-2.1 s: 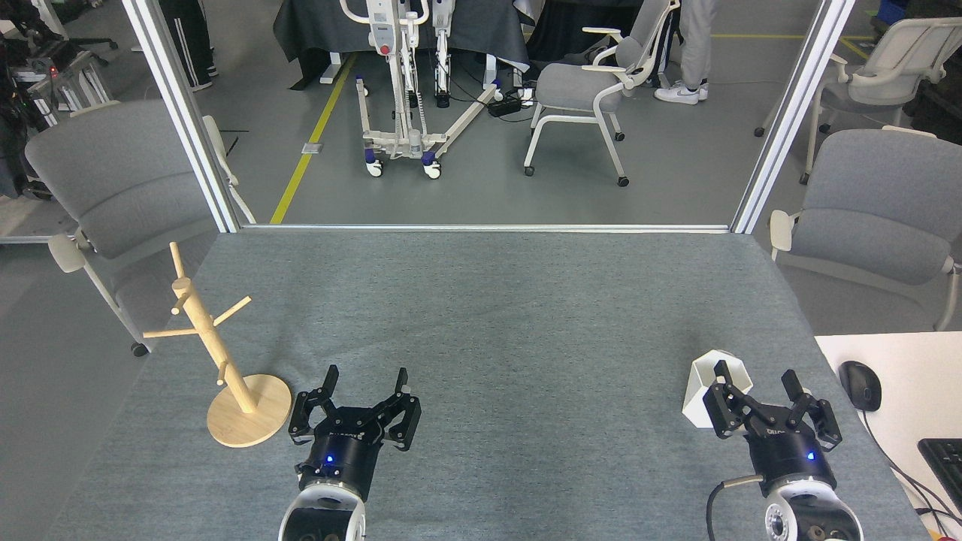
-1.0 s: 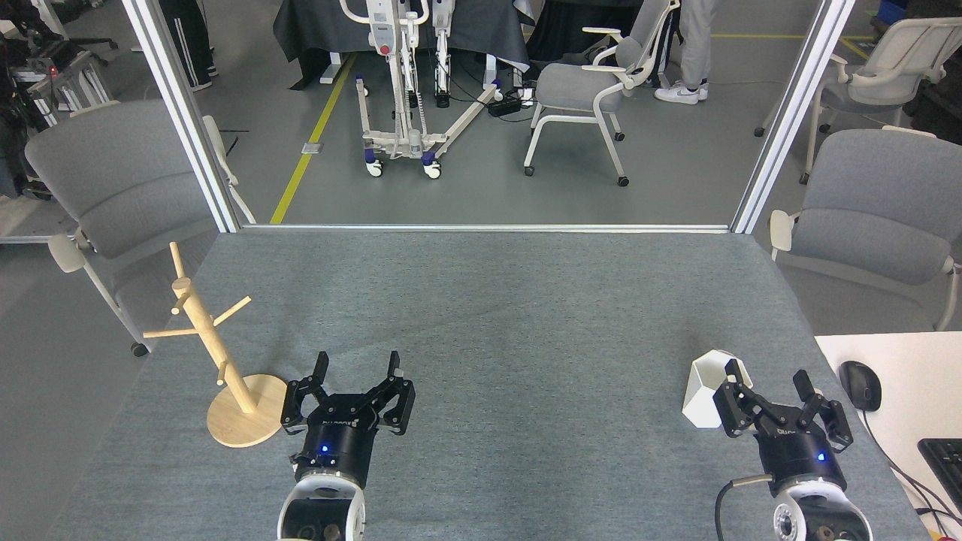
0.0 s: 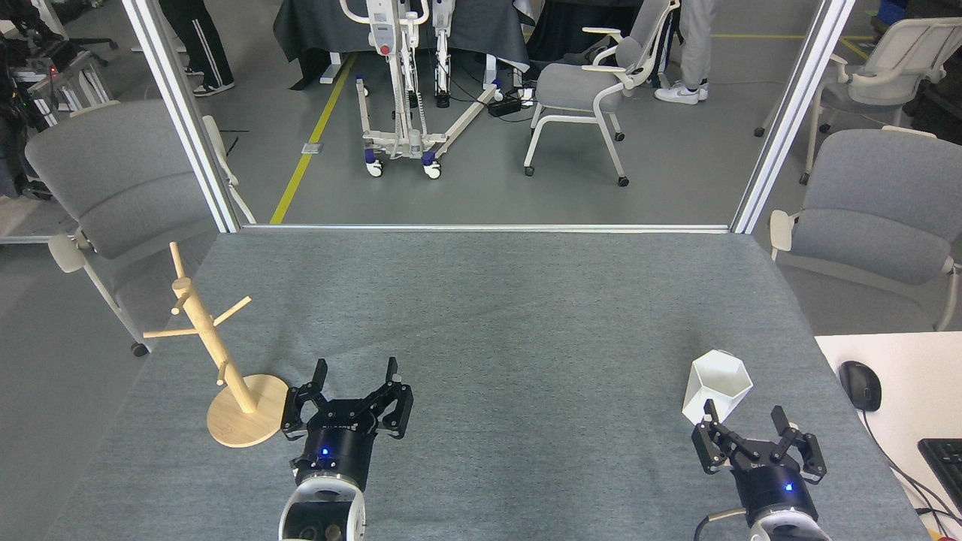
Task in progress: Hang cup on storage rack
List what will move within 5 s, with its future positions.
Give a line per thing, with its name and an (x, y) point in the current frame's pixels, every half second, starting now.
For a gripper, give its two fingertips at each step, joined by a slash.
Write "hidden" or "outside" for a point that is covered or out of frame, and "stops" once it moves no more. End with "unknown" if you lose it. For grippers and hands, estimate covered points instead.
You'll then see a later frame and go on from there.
white hexagonal cup: (717, 389) (717, 389) (717, 389) (718, 388) (719, 386) (720, 386) (718, 386) (716, 386) (716, 386) (714, 384) (737, 342)
robot's right gripper: (776, 412)/(713, 407) (763, 405)/(702, 402) (754, 398)/(694, 396) (751, 387)/(692, 385) (756, 382)/(697, 380) (760, 385)/(701, 383) (753, 380)/(694, 378) (742, 369)/(685, 369) (741, 370)/(685, 369) (723, 363)/(698, 363) (747, 316)/(728, 316)

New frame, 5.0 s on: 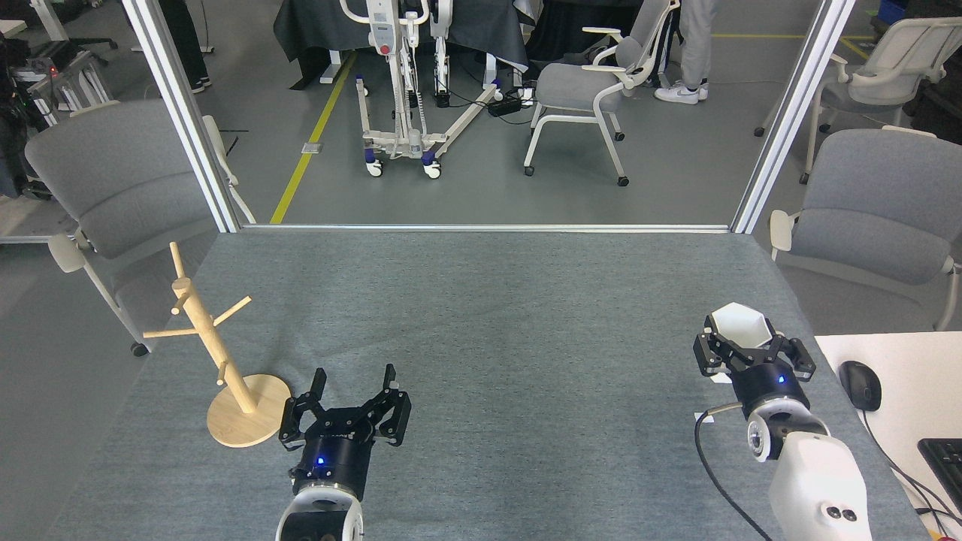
white hexagonal cup: (737, 343) (718, 257) (610, 261) (546, 303) (517, 328) (510, 338) (506, 340) (495, 360) (414, 412) (239, 481) (125, 441)
robot's left gripper: (327, 369)/(390, 365) (338, 373)/(401, 375) (435, 360)/(495, 393) (478, 331)/(533, 372) (503, 327)/(555, 368) (530, 348)/(530, 348) (527, 353)/(527, 353) (522, 369)/(522, 369) (443, 418)/(443, 418) (268, 481)/(268, 481) (124, 421)/(124, 421)
robot's right gripper: (747, 317)/(728, 316) (741, 220)/(721, 218) (618, 243)/(598, 239) (552, 281)/(533, 279) (521, 313)/(504, 312) (536, 329)/(474, 323) (533, 327)/(464, 323) (542, 280)/(467, 273) (714, 253)/(645, 247) (782, 355)/(717, 353) (765, 388)/(701, 388)

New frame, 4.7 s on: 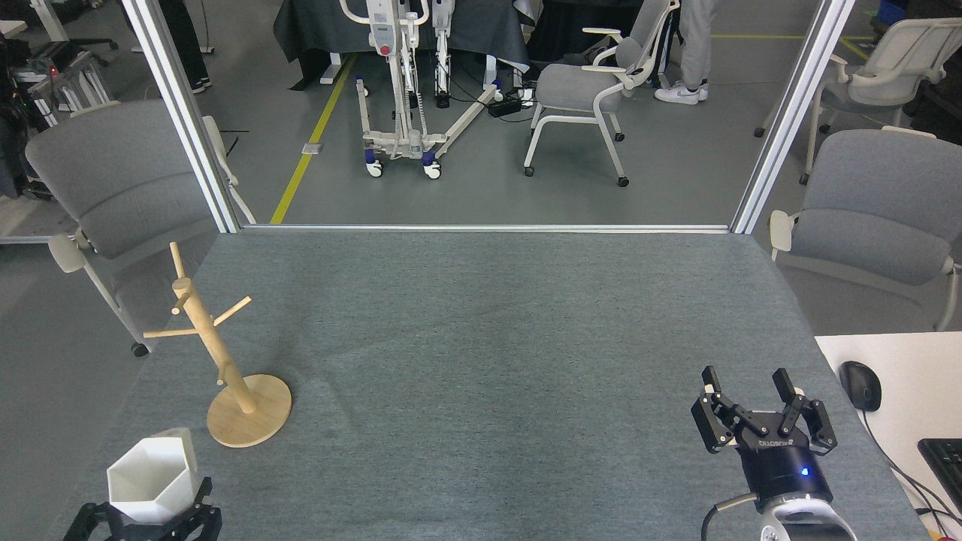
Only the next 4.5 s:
white hexagonal cup: (155, 478) (100, 411) (87, 374) (117, 359) (149, 358) (168, 366) (178, 371) stops
robot's left gripper: (188, 474)/(188, 474) (106, 391)/(106, 391) (106, 368)/(106, 368) (139, 351)/(139, 351) (161, 360)/(161, 360) (135, 362)/(208, 375) (149, 398)/(218, 411) (229, 431)/(292, 444) (364, 354)/(426, 366) (383, 337)/(445, 347)
robot's right gripper: (779, 372)/(712, 371) (761, 389)/(697, 388) (761, 383)/(697, 380) (761, 381)/(697, 377) (761, 375)/(698, 370) (757, 366)/(694, 359) (752, 368)/(690, 360) (751, 354)/(689, 346) (753, 346)/(691, 338) (755, 346)/(693, 338)

